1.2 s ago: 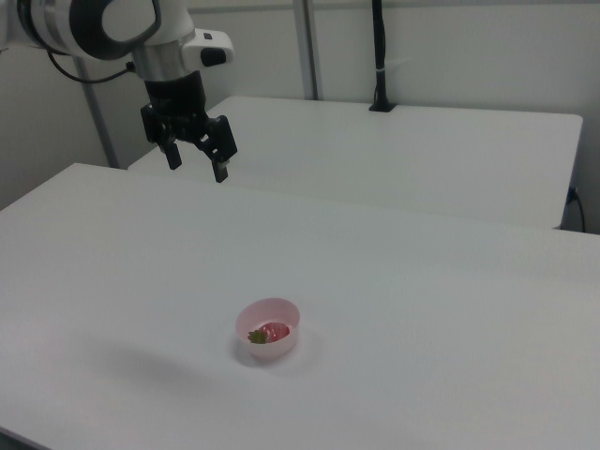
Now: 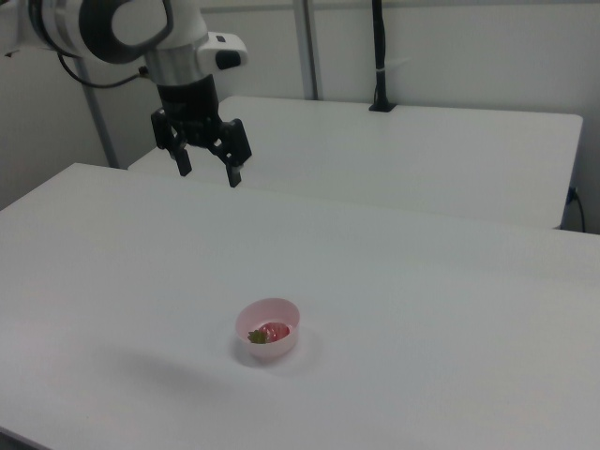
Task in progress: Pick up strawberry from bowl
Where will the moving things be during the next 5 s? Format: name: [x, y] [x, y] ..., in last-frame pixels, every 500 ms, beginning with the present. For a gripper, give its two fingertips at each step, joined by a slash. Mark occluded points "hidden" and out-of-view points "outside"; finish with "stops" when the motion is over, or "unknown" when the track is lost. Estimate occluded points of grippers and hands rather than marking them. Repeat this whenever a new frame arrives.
red strawberry: [269, 333] [269, 333] [269, 333] [270, 333] [271, 333] [273, 327] [276, 316] [288, 317] [315, 339] [340, 359] [340, 359]
black robot gripper: [186, 174]/[234, 185] [220, 239]/[267, 247] [244, 287]/[278, 300] [254, 310]/[279, 323] [261, 323]/[281, 334] [266, 322]/[284, 332] [270, 311]/[289, 322] [283, 313]/[302, 323] [308, 334]/[328, 344] [331, 353]/[353, 363] [278, 292]/[308, 305]

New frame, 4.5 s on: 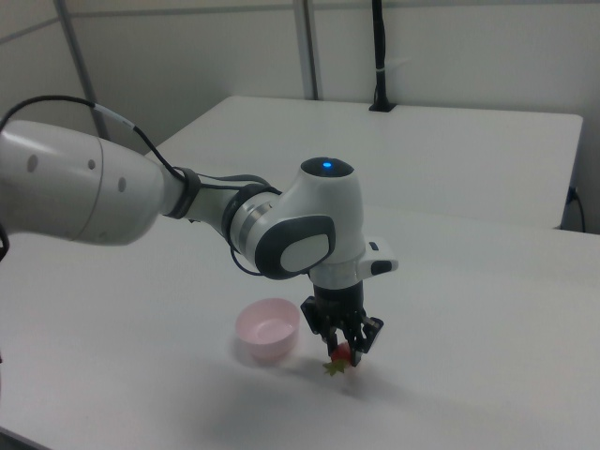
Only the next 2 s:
black robot gripper: [333, 355]/[354, 365] [280, 294]/[309, 307] [228, 232]/[264, 250] [191, 187]/[233, 206] [185, 177]/[228, 193]

